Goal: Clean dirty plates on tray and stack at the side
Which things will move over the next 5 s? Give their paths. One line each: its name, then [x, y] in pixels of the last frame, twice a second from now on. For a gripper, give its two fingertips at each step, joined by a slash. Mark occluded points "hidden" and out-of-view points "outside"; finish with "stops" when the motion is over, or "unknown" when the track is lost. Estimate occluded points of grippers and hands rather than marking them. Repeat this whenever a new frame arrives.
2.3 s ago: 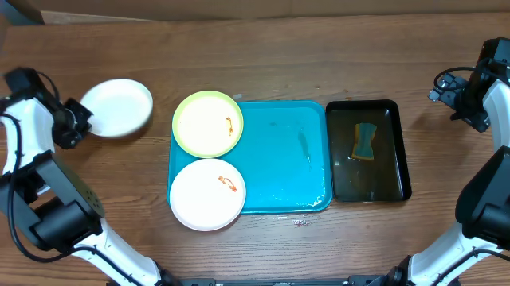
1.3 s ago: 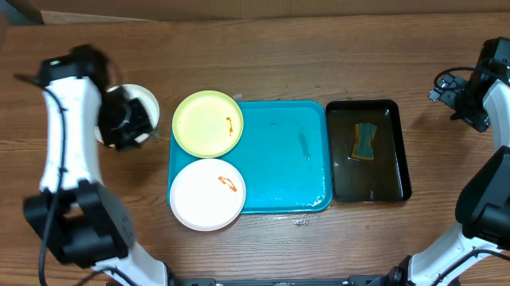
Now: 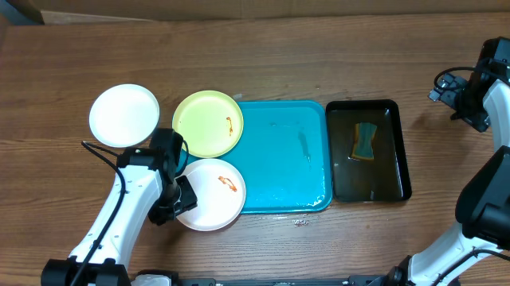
pinkish-white plate: [207, 195] [218, 201] [233, 197] [251, 183] [266, 175] [280, 167] stops
robot's left gripper: [170, 219]/[187, 210] [183, 226]/[192, 221] [195, 221]/[195, 221] [225, 190]/[226, 190] [242, 176]/[242, 176] [238, 176]/[248, 173] [230, 164]/[244, 161] [239, 168]/[245, 167] stops
robot's right gripper: [437, 98]/[470, 121] [437, 98]/[470, 121] [437, 98]/[470, 121] [437, 98]/[470, 121] [437, 98]/[470, 121] [437, 98]/[470, 121] [437, 98]/[470, 121] [437, 98]/[470, 121] [437, 98]/[470, 121] [438, 96]/[471, 119] [419, 80]/[446, 100]

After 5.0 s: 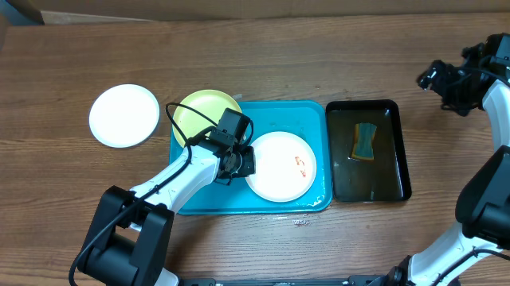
robot's right gripper: [419, 80]/[446, 100] [379, 110]/[398, 120] [361, 132]/[382, 137] [358, 141]/[373, 144] [355, 149]/[377, 153] [355, 156]/[377, 161] [356, 135]/[378, 139] [355, 141]/[373, 144] [358, 130]/[375, 133] [366, 132]/[367, 132] [358, 139]/[380, 142]

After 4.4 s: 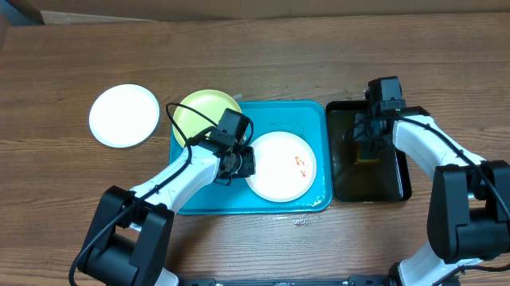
pinkish-white plate: [280, 167] [280, 167] [280, 167] [280, 167] [280, 167] [275, 162] [271, 158] stops
green and yellow sponge: [367, 145] [367, 146] [367, 146] [366, 148] [369, 147] [371, 146] [371, 141] [371, 135] hidden hidden hidden
robot's left gripper: [241, 168]/[247, 168] [241, 168]/[247, 168] [241, 169]/[247, 168] [241, 168]/[247, 168] [241, 168]/[247, 168] [237, 167]/[237, 167] stops
robot's right gripper: [365, 131]/[369, 132] [357, 136]/[381, 139] [357, 147]/[374, 149] [364, 149]/[365, 149] [368, 145]/[368, 145] [371, 146]/[372, 146] [374, 136]/[374, 136] [372, 131]/[372, 131] [364, 133]/[364, 133] [336, 117]/[336, 117] [295, 130]/[295, 130]

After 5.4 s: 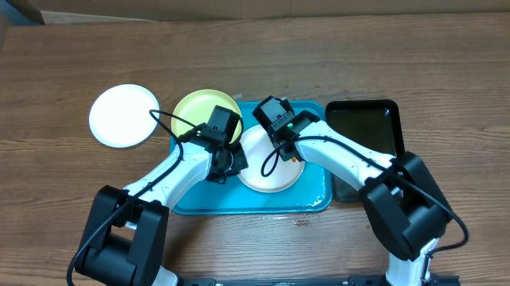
green and yellow sponge: hidden hidden hidden [295, 122] [291, 132] [288, 143] [291, 152] [286, 163] [282, 158] [315, 136] [363, 133]
robot's right gripper: [302, 139]/[302, 138] [299, 143]/[299, 143] [301, 136]/[301, 136] [306, 124]/[306, 124] [294, 139]/[294, 139] [295, 139]/[295, 139] [298, 145]/[298, 145] [289, 157]/[289, 157] [270, 165]/[270, 165] [324, 130]/[324, 129] [361, 139]/[362, 139]

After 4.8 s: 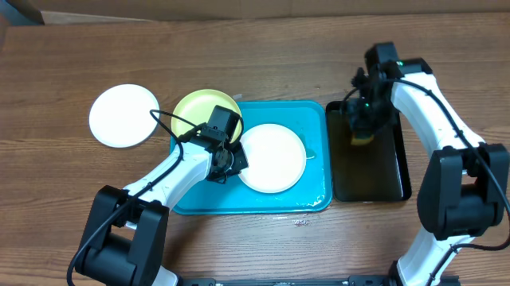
pinkish-white plate: [271, 158] [271, 158] [273, 158] [276, 163] [274, 140] [279, 119] [320, 122] [368, 133] [368, 137] [357, 137] [357, 154]
robot's left gripper: [235, 168]/[236, 168] [234, 168]/[237, 167] [234, 169]/[240, 167] [241, 169]/[241, 169] [240, 134]/[240, 134] [242, 119]/[242, 119] [280, 106]/[280, 106] [342, 117]/[342, 117] [369, 104]/[369, 104] [358, 109]/[358, 109] [328, 116]/[328, 116]
robot's right gripper: [359, 129]/[360, 129] [348, 140]/[373, 142] [359, 111]/[391, 118] [391, 110]/[426, 125] [391, 108]/[426, 124] [393, 104]/[427, 121] [438, 102]/[467, 129] stops

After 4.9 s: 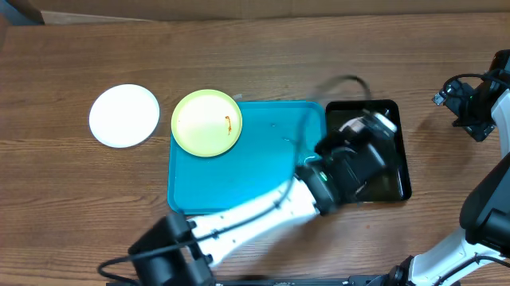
pinkish-white plate: [357, 153] [356, 161] [356, 161] [356, 161] [356, 161] [356, 161] [356, 161] [356, 161] [356, 161] [352, 154] [315, 113]
robot's left gripper: [342, 126]/[342, 126] [231, 88]/[239, 85] [258, 122]/[279, 120] [297, 129]/[323, 134] [306, 141]/[325, 144] [316, 142]/[332, 145] [319, 143]/[331, 146] [315, 147]/[326, 150] [319, 150]/[321, 150] [316, 148]/[316, 148] [283, 110]/[283, 110]

